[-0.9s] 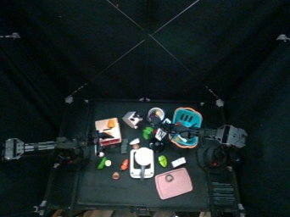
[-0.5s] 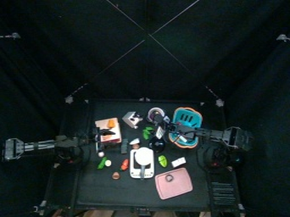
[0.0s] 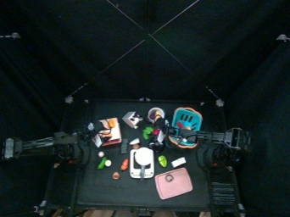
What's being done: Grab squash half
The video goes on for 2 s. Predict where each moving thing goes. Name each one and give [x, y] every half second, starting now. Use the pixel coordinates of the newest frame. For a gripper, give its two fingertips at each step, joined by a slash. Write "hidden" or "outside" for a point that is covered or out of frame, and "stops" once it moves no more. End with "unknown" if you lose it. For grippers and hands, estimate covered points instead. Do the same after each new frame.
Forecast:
robot's right gripper: [147, 135]/[151, 126] [147, 137]/[150, 128] [146, 141]/[149, 132] stops

